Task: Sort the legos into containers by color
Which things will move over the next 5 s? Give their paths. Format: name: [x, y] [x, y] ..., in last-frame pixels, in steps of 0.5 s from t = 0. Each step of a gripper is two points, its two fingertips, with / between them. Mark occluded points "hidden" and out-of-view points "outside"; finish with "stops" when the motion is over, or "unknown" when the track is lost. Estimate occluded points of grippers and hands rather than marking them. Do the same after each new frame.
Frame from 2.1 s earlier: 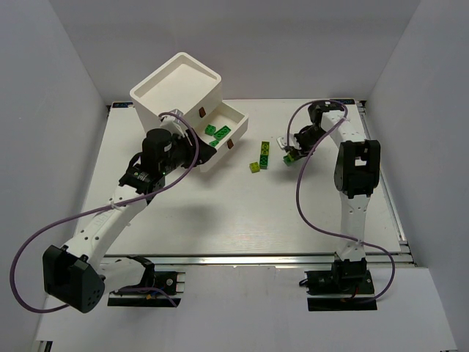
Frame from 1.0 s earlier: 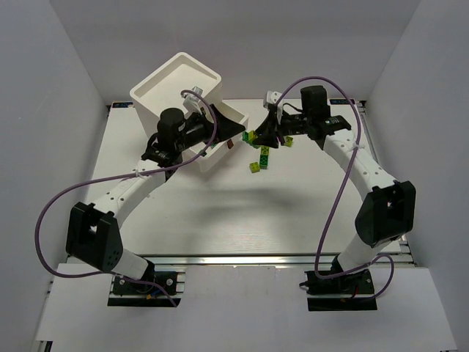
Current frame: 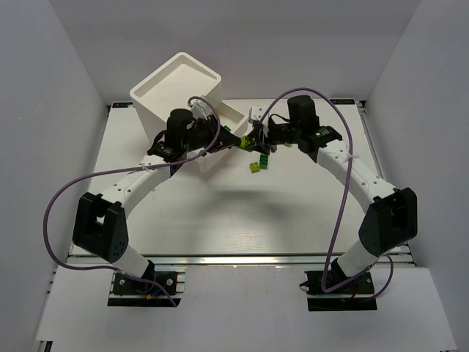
long dark green lego: [243, 147] [233, 142] [214, 138] [201, 139] hidden hidden hidden [191, 139] stops
chunky lime lego: [245, 142] [249, 139] [254, 143] [257, 147] hidden [284, 167] stops
square lime lego: [254, 167] [254, 167] [254, 167] [254, 167] [254, 167] [254, 167] [254, 167] [254, 167] [237, 172] [230, 173] [229, 173]
robot's left gripper: [238, 141]/[240, 140] [230, 145]/[232, 144] [211, 125]/[213, 124] [195, 128]/[211, 123] [201, 133]/[217, 131] [194, 143]/[210, 140] [190, 147]/[206, 143] [188, 148]/[204, 144] [188, 150]/[203, 146] stops
robot's right gripper: [244, 146]/[246, 138] [247, 143]/[249, 134] [255, 149]/[258, 141] [260, 151]/[264, 143] [278, 161]/[283, 156] [272, 161]/[287, 150] [256, 154]/[270, 152] [260, 158]/[271, 157] [262, 158]/[267, 157] [257, 154]/[268, 152] [256, 160]/[268, 159]

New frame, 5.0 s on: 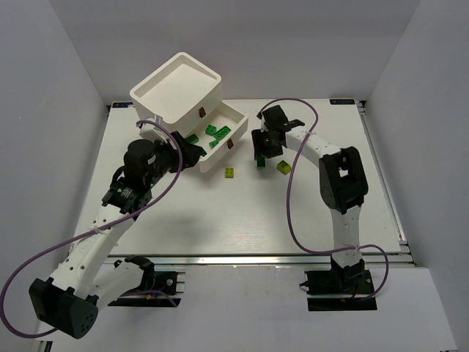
white middle drawer: [213, 136] [213, 136] [213, 136] [213, 136] [212, 136] [210, 133] [206, 129] [201, 126] [198, 123] stops
short dark green lego: [261, 163] [260, 162] [242, 123] [210, 122] hidden [207, 116] [204, 113] [203, 111] hidden hidden hidden
robot's left gripper: [186, 152]/[202, 148] [185, 152]/[201, 148] [186, 152]/[202, 148] [191, 151]/[206, 148] [232, 146]/[232, 146] [224, 155]/[234, 158] [220, 143]/[235, 148] [218, 136]/[235, 140] [202, 127]/[223, 130] [194, 125]/[214, 127] [200, 133]/[219, 133]
robot's right gripper: [255, 159]/[267, 157] [256, 165]/[263, 163] [242, 129]/[248, 125] [209, 130]/[220, 120] [252, 99]/[252, 99] [278, 115]/[278, 115] [283, 117]/[283, 117] [284, 117]/[284, 117] [284, 117]/[284, 117] [283, 119]/[283, 119] [261, 141]/[266, 132]

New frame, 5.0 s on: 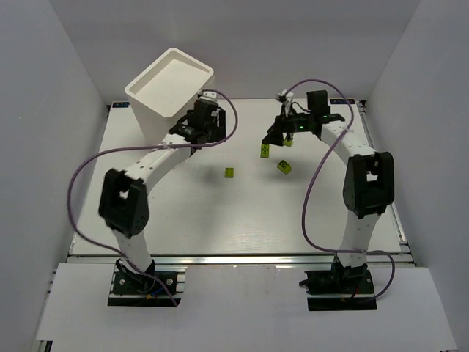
white bottom drawer: hidden hidden [196, 137] [196, 137] [200, 139] [206, 142] [212, 144] stops
robot's left gripper: [200, 133]/[219, 133] [155, 150]/[179, 142] [148, 169]/[171, 158] [145, 171]/[168, 159] [146, 169]/[169, 158] [175, 167]/[196, 160] [211, 172]/[225, 171] [225, 177]/[244, 179] [222, 174]/[238, 176] [229, 171]/[237, 172] [211, 130]/[220, 129]
robot's right gripper: [261, 141]/[266, 132] [212, 140]/[220, 129] [200, 139]/[210, 127] [202, 133]/[204, 130] [208, 135]/[208, 135] [227, 150]/[228, 148] [236, 138]/[241, 133] [272, 131]/[283, 126] [278, 133]/[290, 129] [281, 138]/[289, 134] [278, 150]/[292, 142]

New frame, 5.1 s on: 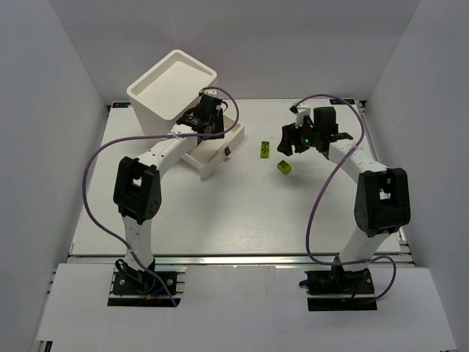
long lime lego: [265, 150] [265, 150] [260, 143] [255, 135] [215, 112] [213, 147] stops
small lime lego: hidden [288, 142] hidden hidden hidden hidden [288, 142] hidden hidden [237, 125] [215, 130]
robot's left gripper: [206, 134]/[219, 133] [203, 137]/[219, 137] [189, 144]/[206, 141] [186, 148]/[202, 144] [186, 152]/[202, 148] [188, 152]/[203, 148] [198, 153]/[211, 151] [200, 155]/[214, 152] [205, 158]/[218, 155] stops
robot's right gripper: [278, 149]/[291, 143] [258, 145]/[274, 141] [260, 154]/[272, 151] [257, 142]/[264, 138] [217, 119]/[222, 114] [223, 131]/[230, 124] [285, 141]/[301, 133] [285, 146]/[297, 135] [285, 145]/[289, 140] [241, 129]/[244, 123] [215, 132]/[221, 122]

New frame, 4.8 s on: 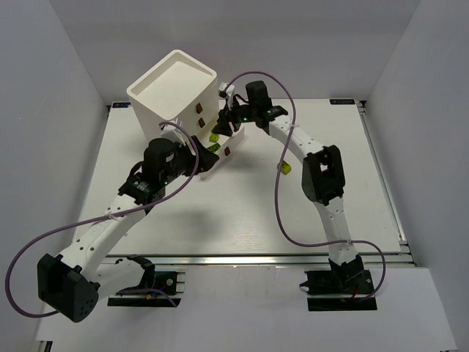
white bottom drawer: [212, 144] [212, 144] [212, 144] [212, 144] [212, 144] [212, 144] [212, 144] [210, 144] [204, 142] [199, 140] [195, 139]
chunky lime lego: [284, 167] [284, 167] [284, 167] [276, 160] [271, 155] hidden hidden hidden hidden hidden hidden
small lime lego: [215, 130] hidden hidden hidden [187, 150] hidden hidden hidden hidden hidden hidden
robot's left gripper: [204, 159]/[218, 156] [204, 162]/[217, 159] [206, 166]/[218, 163] [204, 168]/[217, 165] [202, 171]/[215, 168] [199, 173]/[213, 170] [224, 160]/[224, 160] [233, 153]/[235, 153] [218, 150]/[234, 155] [214, 144]/[227, 147] [201, 139]/[220, 142]
robot's right gripper: [213, 131]/[218, 121] [241, 126]/[241, 126] [280, 176]/[292, 162] [285, 171]/[289, 167] [250, 135]/[254, 129] [214, 132]/[221, 122] [242, 109]/[242, 109] [288, 131]/[288, 131] [291, 127]/[291, 127] stops

